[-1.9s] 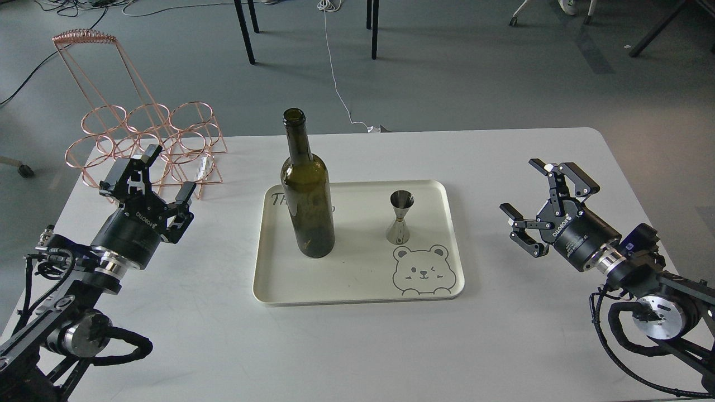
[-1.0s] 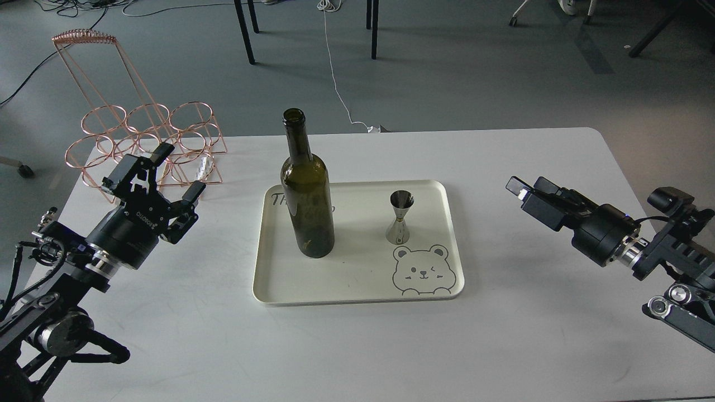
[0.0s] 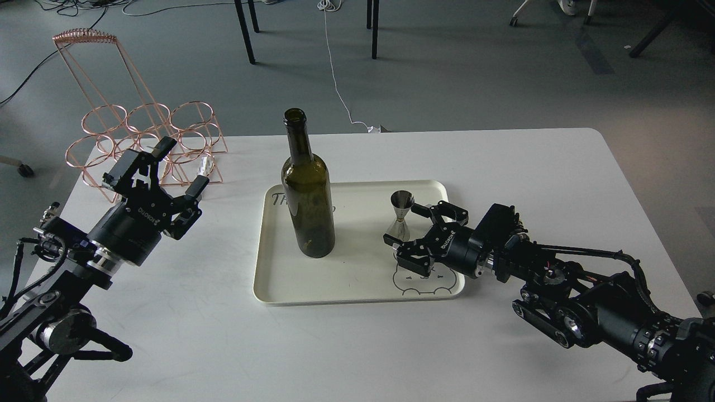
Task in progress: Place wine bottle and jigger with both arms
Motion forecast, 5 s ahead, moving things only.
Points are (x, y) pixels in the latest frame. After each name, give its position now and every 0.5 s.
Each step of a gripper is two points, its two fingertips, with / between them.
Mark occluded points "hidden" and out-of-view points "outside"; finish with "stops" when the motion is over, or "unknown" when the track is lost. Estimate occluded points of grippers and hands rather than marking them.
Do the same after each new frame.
steel jigger: (400, 217) (400, 215) (402, 201) (517, 158) (565, 197) (567, 208) (567, 212) (566, 213) (566, 213) hidden hidden
robot's left gripper: (173, 142)/(207, 179) (174, 142)/(208, 179) (173, 142)/(207, 178) (173, 140)/(207, 177) (174, 141)/(209, 177) (175, 140)/(210, 177) (175, 140)/(210, 176) (176, 139)/(212, 176) (188, 145)/(223, 181) (177, 143)/(211, 179) (156, 124)/(188, 163)
robot's right gripper: (385, 238)/(407, 211) (382, 221)/(388, 214) (384, 200)/(388, 196) (502, 146)/(507, 144) (550, 185)/(556, 184) (551, 197)/(562, 195) (545, 209)/(576, 204) (578, 239)/(614, 231) (576, 234)/(603, 236) (587, 75)/(580, 108) (550, 37)/(519, 84)

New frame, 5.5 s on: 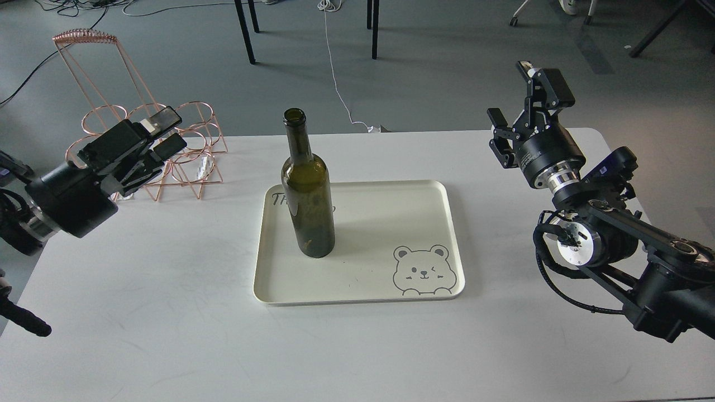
dark green wine bottle: (307, 194) (307, 194) (307, 194) (307, 194) (311, 198) (317, 204) (272, 105) (183, 60) (156, 63) (154, 72) (155, 80)
robot's left gripper: (179, 118)/(187, 144) (199, 136)/(172, 126) (278, 149)/(248, 120) (322, 157)/(293, 125) (346, 148)/(335, 136) (342, 138)/(339, 135) (291, 5)/(287, 2) outside outside outside outside
robot's right gripper: (521, 64)/(492, 107) (521, 66)/(493, 109) (524, 73)/(497, 115) (527, 79)/(500, 120) (526, 84)/(501, 125) (525, 85)/(500, 126) (527, 83)/(502, 124) (526, 86)/(502, 127) stops

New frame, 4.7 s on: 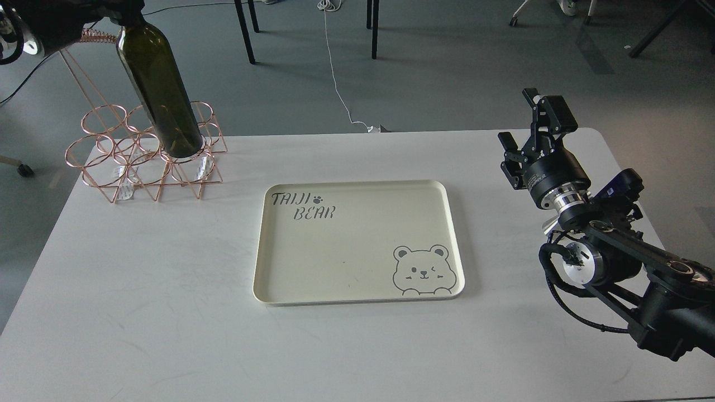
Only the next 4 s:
dark green wine bottle: (155, 76) (154, 84) (159, 96) (168, 114) (174, 129) stops
robot's left gripper: outside outside (148, 10)/(140, 8) (159, 38)/(149, 36) (168, 56)/(148, 52) (172, 33)/(132, 27) outside outside (220, 62)/(262, 102)
robot's right gripper: (528, 91)/(503, 131) (528, 91)/(504, 131) (529, 90)/(504, 131) (529, 90)/(504, 130) (529, 92)/(504, 132) (528, 93)/(504, 133) (526, 90)/(501, 129) (547, 71)/(517, 112) (539, 85)/(510, 124)

